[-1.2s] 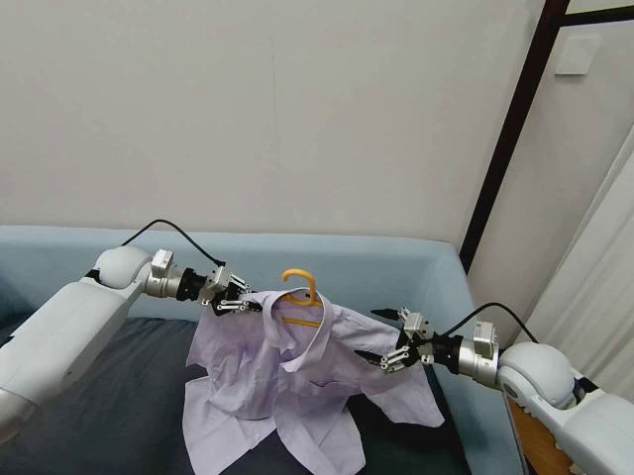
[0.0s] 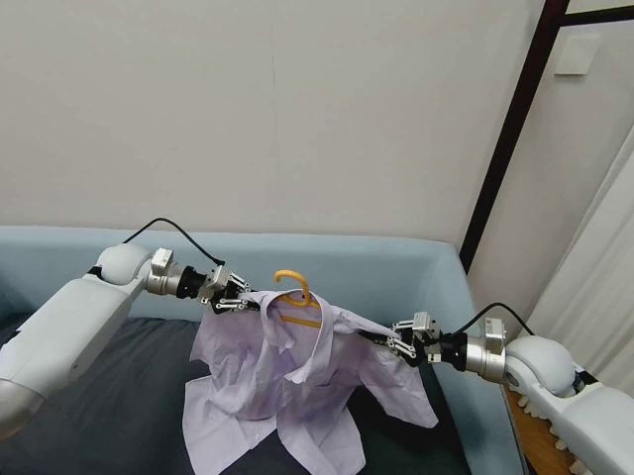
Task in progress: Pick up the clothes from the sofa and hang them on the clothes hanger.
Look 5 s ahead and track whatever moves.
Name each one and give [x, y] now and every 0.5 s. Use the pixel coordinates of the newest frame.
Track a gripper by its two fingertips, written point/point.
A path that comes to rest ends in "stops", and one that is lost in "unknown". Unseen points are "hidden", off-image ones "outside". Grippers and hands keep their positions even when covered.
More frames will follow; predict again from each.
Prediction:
lavender shirt: [298, 376] [302, 365] [311, 368] [306, 380] [308, 349] [306, 332] [306, 329] [305, 328] [306, 318] [323, 288] [408, 266]
orange hanger: [302, 312] [300, 292] [307, 295] [305, 310] [307, 263] [298, 244] [295, 241] [294, 240] [300, 228] [326, 197] [432, 151]
robot's left gripper: [271, 305]/[270, 308] [262, 257]/[259, 281] [233, 228]/[244, 266] [236, 252]/[252, 286] [228, 257]/[254, 277] [246, 272]/[275, 280] [250, 260]/[262, 263] [267, 248]/[267, 248] [281, 253]/[281, 253] [252, 253]/[266, 255] [207, 255]/[240, 257]
robot's right gripper: [364, 333]/[364, 334] [369, 320]/[369, 321] [366, 290]/[365, 290] [360, 305]/[359, 305] [367, 264]/[367, 264] [361, 248]/[361, 248] [360, 246]/[360, 246] [357, 250]/[357, 250] [359, 245]/[359, 245] [391, 209]/[391, 209] [481, 154]/[481, 154]

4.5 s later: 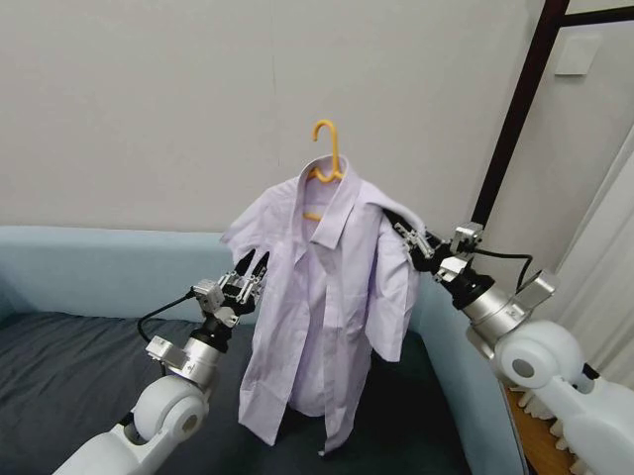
lavender shirt: [323, 288] [408, 266] [492, 243] [560, 225] [546, 211] [526, 191] [528, 183] [523, 189] [520, 190] [519, 194] [523, 186]
orange hanger: [326, 197] [432, 151] [537, 105] [619, 70] [592, 69] [565, 62] [569, 58] [567, 68] [563, 74] [559, 83] [560, 85]
robot's left gripper: [252, 253]/[266, 255] [207, 255]/[240, 257] [203, 260]/[238, 261] [213, 268]/[247, 269] [210, 268]/[245, 270] [210, 267]/[245, 269] [204, 264]/[239, 266] [200, 262]/[236, 264] [198, 266]/[234, 266] [189, 275]/[225, 273] [181, 308]/[225, 306]
robot's right gripper: [391, 209]/[391, 209] [481, 154]/[481, 154] [582, 131]/[581, 131] outside [604, 105]/[604, 105] [570, 96]/[570, 96] [579, 82]/[579, 82] [580, 90]/[580, 90] [571, 90]/[558, 91] [527, 149]/[486, 155] [457, 279]/[416, 284]

